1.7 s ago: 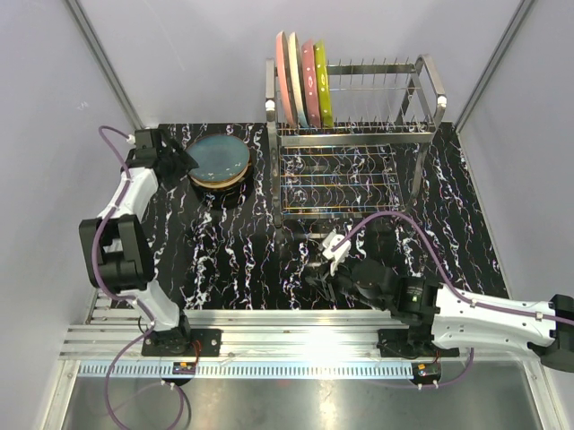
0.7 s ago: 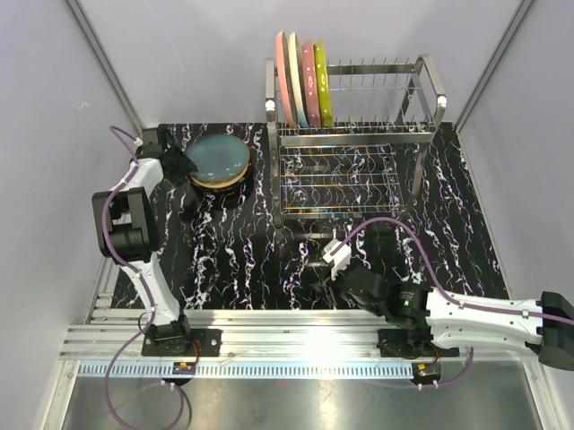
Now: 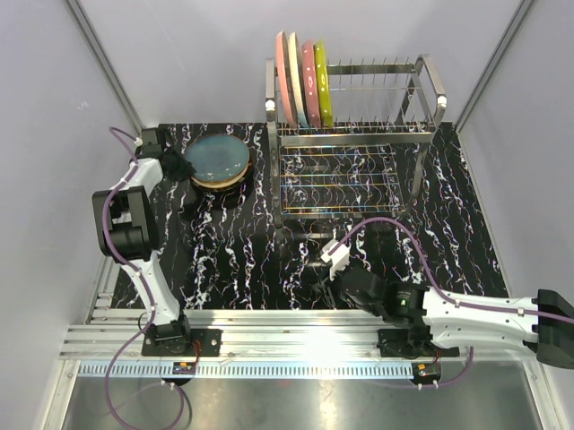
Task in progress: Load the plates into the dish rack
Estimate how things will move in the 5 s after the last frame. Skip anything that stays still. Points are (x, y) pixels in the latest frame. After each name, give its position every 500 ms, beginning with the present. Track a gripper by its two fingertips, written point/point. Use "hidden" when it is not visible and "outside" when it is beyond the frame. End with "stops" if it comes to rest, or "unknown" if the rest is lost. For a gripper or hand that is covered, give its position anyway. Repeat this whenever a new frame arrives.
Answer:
teal plate: (218, 158) (214, 159) (210, 161) (208, 165) (206, 169) (216, 192) (229, 223) (239, 239) (246, 246) (261, 261) (279, 288)
robot's left gripper: (191, 174)/(193, 171) (188, 172)/(190, 170) (185, 170)/(187, 169) (182, 170)/(183, 169) (180, 169)/(181, 168) (184, 189)/(185, 188) (198, 227)/(199, 226) (206, 241)/(207, 240) (214, 242)/(215, 242) (207, 223)/(213, 218) (199, 205)/(212, 195)
robot's right gripper: (313, 286)/(319, 280) (311, 287)/(318, 281) (301, 292)/(307, 284) (284, 290)/(294, 279) (273, 285)/(288, 269) (256, 278)/(278, 252) (233, 276)/(249, 248) (232, 271)/(242, 247) (234, 263)/(239, 251) (232, 273)/(238, 261) (243, 267)/(243, 267)

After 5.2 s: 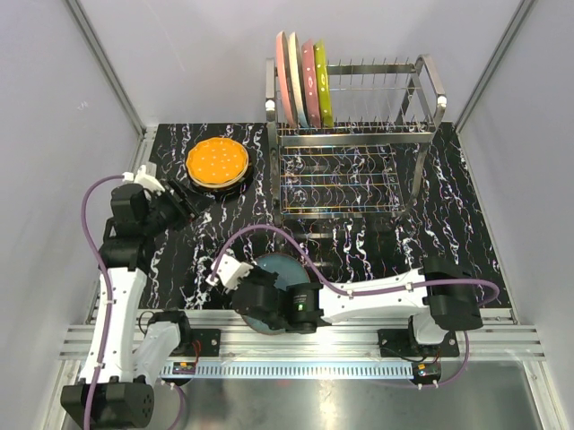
teal plate: (274, 293) (274, 294) (274, 294) (274, 293) (274, 292) (278, 285) (279, 276) (275, 270) (275, 267) (275, 270) (273, 263)
robot's left gripper: (200, 209)/(213, 199) (213, 246)/(225, 236) (219, 256)/(231, 247) (229, 270)/(243, 260) (238, 290)/(253, 282) (254, 277)/(254, 277) (248, 262)/(248, 262) (244, 264)/(244, 264) (246, 256)/(246, 256) (245, 236)/(260, 232) (220, 202)/(244, 195)
robot's right gripper: (247, 265)/(247, 265) (262, 285)/(265, 282) (264, 295)/(273, 290) (260, 291)/(271, 288) (261, 290)/(272, 288) (268, 292)/(287, 285) (251, 308)/(276, 287) (267, 300)/(287, 281) (271, 288)/(273, 285) (270, 288)/(272, 286) (277, 290)/(279, 287)

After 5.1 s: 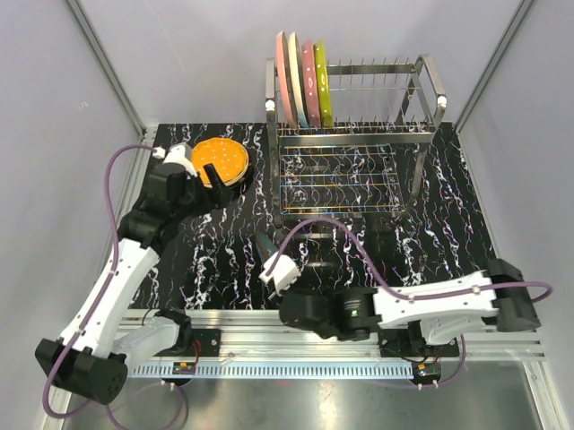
teal plate: (273, 262) (271, 201) (295, 114) (342, 49) (358, 62) (350, 61) (342, 60) (343, 58) (343, 74) (342, 75) (338, 76)
robot's left gripper: (206, 199)/(232, 192) (192, 215)/(221, 210) (191, 213)/(221, 209) (190, 214)/(221, 210) (192, 215)/(223, 211) stops
robot's right gripper: (277, 286)/(280, 283) (272, 242)/(275, 238) (291, 115)/(295, 112) (339, 63)/(344, 61) (353, 64)/(357, 63) (341, 61)/(344, 61) (334, 57)/(338, 57) (333, 59)/(337, 59) (336, 71)/(339, 71) (334, 71)/(339, 71) (335, 63)/(344, 62)

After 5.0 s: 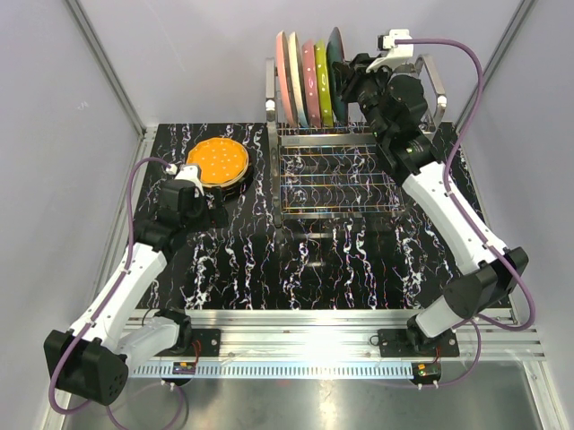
orange polka-dot plate: (217, 160) (217, 160) (217, 160) (217, 160) (217, 160) (217, 160) (217, 160) (217, 160) (217, 163) (215, 174) (216, 180)
cream plate: (218, 165) (218, 165) (218, 165) (218, 165) (218, 165) (218, 165) (218, 165) (218, 165) (218, 167) (217, 177) (219, 182)
robot's left gripper: (195, 217)/(226, 213) (195, 217)/(226, 214) (196, 217)/(226, 214) (193, 217)/(224, 213) (181, 212)/(211, 203) (185, 190)/(205, 179) (180, 172)/(194, 162) (188, 174)/(195, 169) (191, 173)/(191, 173) (190, 185)/(190, 185) (191, 194)/(191, 194)
robot's right gripper: (335, 63)/(344, 62) (333, 62)/(344, 61) (338, 55)/(352, 54) (361, 65)/(378, 61) (374, 164)/(381, 159) (361, 226)/(364, 225) (351, 232)/(353, 230) (349, 234)/(352, 232) (347, 235)/(349, 234) (332, 248)/(337, 244) (322, 255)/(327, 250)

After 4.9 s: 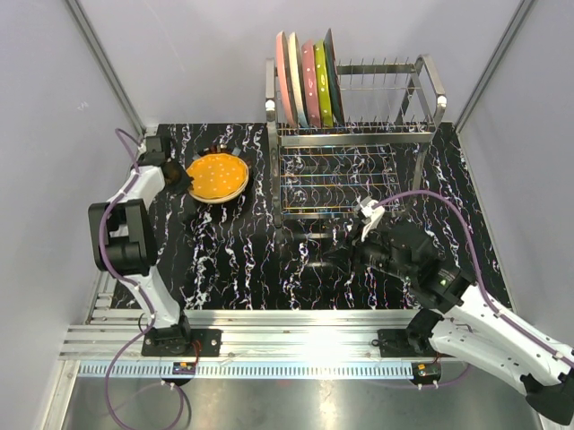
orange polka-dot plate: (215, 176) (218, 198) (220, 219) (224, 233) (231, 240) (239, 257) (238, 271) (238, 278) (238, 278) (242, 278) (249, 279)
cream plate: (218, 179) (224, 193) (231, 206) (236, 221) (239, 227) (234, 218) (234, 219) (234, 220) (234, 220) (232, 222) (226, 224)
robot's left gripper: (191, 189)/(191, 188) (194, 210)/(194, 210) (192, 226)/(192, 226) (194, 235)/(194, 234) (200, 240)/(201, 240) (209, 236)/(209, 236) (207, 246)/(216, 239) (202, 257)/(219, 243) (196, 263)/(220, 246) (208, 267)/(230, 251) (221, 272)/(237, 260)
robot's right gripper: (324, 254)/(329, 250) (308, 264)/(313, 260) (298, 274)/(306, 266) (252, 296)/(268, 265) (233, 286)/(246, 255) (234, 270)/(245, 244) (238, 278)/(254, 254) (253, 286)/(272, 269) (251, 282)/(261, 275) (258, 268)/(267, 264) (262, 266)/(271, 262)

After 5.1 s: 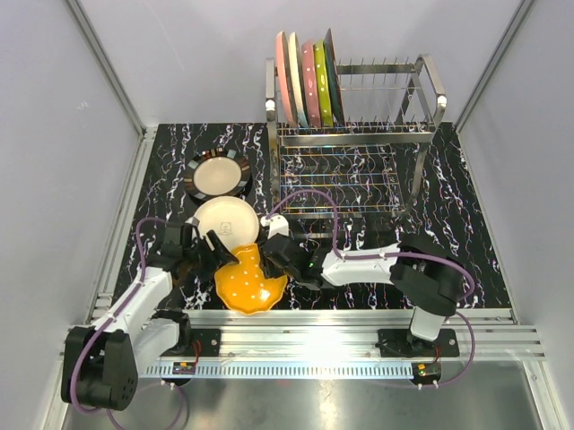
orange polka-dot plate: (250, 279) (261, 281) (267, 282) (268, 281) (271, 276) (270, 271) (272, 273) (277, 272) (289, 278) (291, 251) (291, 255)
robot's left gripper: (223, 271)/(237, 260) (233, 263)/(236, 262) (232, 269)/(243, 264) (233, 280)/(240, 277) (240, 278)/(240, 278) (235, 268)/(235, 268) (235, 271)/(235, 271) (243, 267)/(243, 267) (258, 264)/(259, 263) (264, 248)/(265, 248) (266, 243)/(266, 243)
robot's right gripper: (261, 265)/(270, 261) (258, 265)/(267, 261) (265, 263)/(275, 259) (273, 264)/(283, 260) (260, 280)/(280, 264) (248, 303)/(267, 277) (250, 296)/(264, 273) (256, 287)/(264, 272) (257, 289)/(266, 274) (255, 287)/(255, 287) (260, 288)/(283, 268)

